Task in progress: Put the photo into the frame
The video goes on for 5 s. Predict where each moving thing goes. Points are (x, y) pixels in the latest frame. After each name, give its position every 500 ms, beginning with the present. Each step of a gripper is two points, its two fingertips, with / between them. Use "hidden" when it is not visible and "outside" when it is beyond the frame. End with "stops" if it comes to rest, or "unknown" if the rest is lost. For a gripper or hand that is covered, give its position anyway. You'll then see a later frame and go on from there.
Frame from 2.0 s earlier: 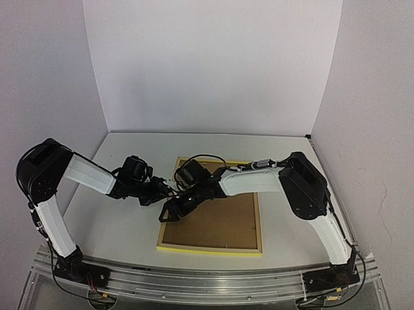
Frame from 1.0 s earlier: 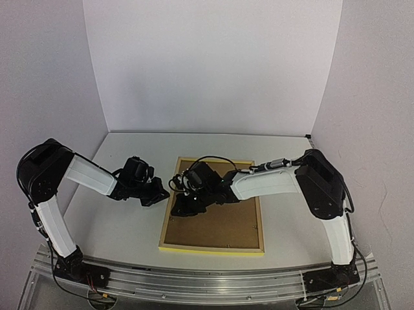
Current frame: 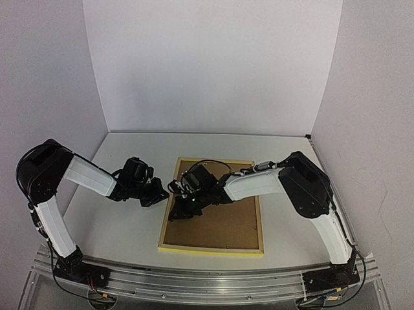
robot's left gripper: (168, 196)/(168, 196) (168, 196)/(168, 196) (168, 196)/(168, 196) (168, 196)/(168, 196) (168, 196)/(168, 196) (168, 196)/(168, 196) (168, 196)/(168, 196) (168, 196)/(168, 196) (162, 211)/(163, 210) (148, 231)/(169, 221) (131, 216)/(149, 204)
robot's right gripper: (170, 218)/(170, 218) (168, 220)/(169, 220) (168, 218)/(170, 218) (170, 225)/(171, 225) (168, 223)/(169, 223) (181, 201)/(199, 199) (253, 206)/(269, 210) (255, 210)/(259, 210) (247, 193)/(249, 192) (236, 180)/(237, 178) (235, 174)/(242, 166)

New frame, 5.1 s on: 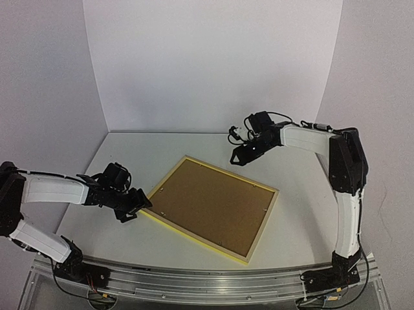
yellow picture frame with photo: (213, 207) (215, 206) (218, 205) stops
robot's left gripper: (136, 215)/(151, 204) (145, 210)/(151, 205) (149, 207)/(153, 203) (151, 205)/(154, 202) (152, 204)/(154, 202) (153, 203)/(155, 201) (154, 202)/(156, 201) (145, 206)/(157, 197) (152, 173)/(172, 166) (173, 167)/(189, 168) (177, 169)/(183, 169)
robot's right gripper: (231, 162)/(240, 158) (181, 197)/(189, 195) (165, 204)/(175, 204) (160, 204)/(168, 204) (159, 208)/(167, 208) (162, 208)/(169, 208) (162, 207)/(170, 207) (172, 173)/(190, 173) (244, 200)/(263, 207) (257, 213)/(275, 221) (265, 220)/(270, 222)

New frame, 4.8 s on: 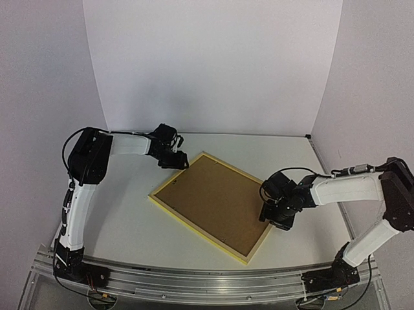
yellow picture frame with photo: (223, 204) (218, 203) (213, 201) (213, 205) stops
robot's left gripper: (176, 167)/(188, 167) (168, 176)/(171, 176) (155, 202)/(159, 200) (155, 206)/(158, 205) stops
robot's right gripper: (261, 219)/(275, 225) (267, 210)/(271, 211) (257, 178)/(266, 180) (233, 169)/(254, 171) (165, 220)/(179, 216) (155, 220)/(169, 216) (151, 226)/(163, 220) (151, 228)/(162, 223) (149, 223)/(165, 217) (153, 227)/(167, 222) (153, 229)/(167, 224)

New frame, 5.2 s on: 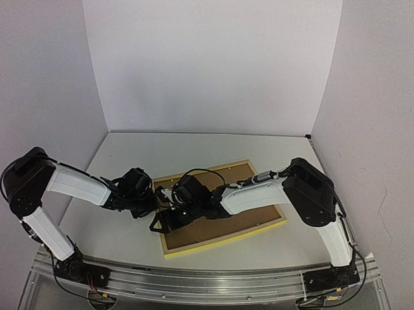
yellow picture frame with photo: (214, 205) (214, 205) (214, 205) (214, 205) (215, 204) (215, 204) (215, 204) (217, 202) (219, 198) (217, 195) (216, 193)
robot's left gripper: (154, 208)/(157, 206) (154, 208)/(158, 206) (154, 208)/(158, 206) (154, 208)/(158, 206) (155, 208)/(158, 206) (155, 208)/(158, 206) (155, 208)/(158, 206) (157, 205)/(161, 202) (161, 193)/(164, 192) (158, 179)/(169, 179) (128, 167)/(151, 162)
robot's right gripper: (152, 227)/(167, 222) (153, 232)/(165, 226) (155, 236)/(165, 228) (157, 228)/(169, 221) (153, 227)/(164, 221) (155, 228)/(164, 223) (155, 228)/(164, 223) (185, 174)/(205, 171) (245, 189)/(266, 182) (216, 224)/(223, 204) (208, 232)/(211, 216)

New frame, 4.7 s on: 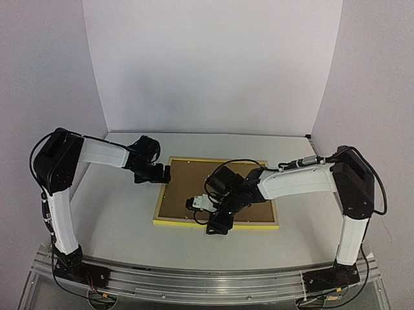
yellow picture frame with photo: (217, 193) (216, 192) (218, 195) (218, 196) (217, 197) (219, 193) (220, 186) (220, 178) (217, 149) (217, 168) (216, 182)
robot's left gripper: (148, 179)/(169, 179) (117, 179)/(139, 170) (120, 196)/(135, 184) (149, 209)/(159, 195) (158, 198)/(163, 187) (164, 183)/(165, 178) (163, 174)/(165, 169) (158, 177)/(166, 161) (118, 125)/(128, 99) (130, 130)/(150, 116) (143, 157)/(164, 146)
robot's right gripper: (208, 232)/(212, 213) (207, 227)/(210, 214) (203, 223)/(204, 221) (188, 209)/(189, 208) (186, 210)/(188, 209) (184, 202)/(192, 194) (193, 196)/(201, 177) (204, 181)/(205, 176) (202, 143)/(206, 139) (233, 127)/(237, 127) (247, 161)/(250, 163)

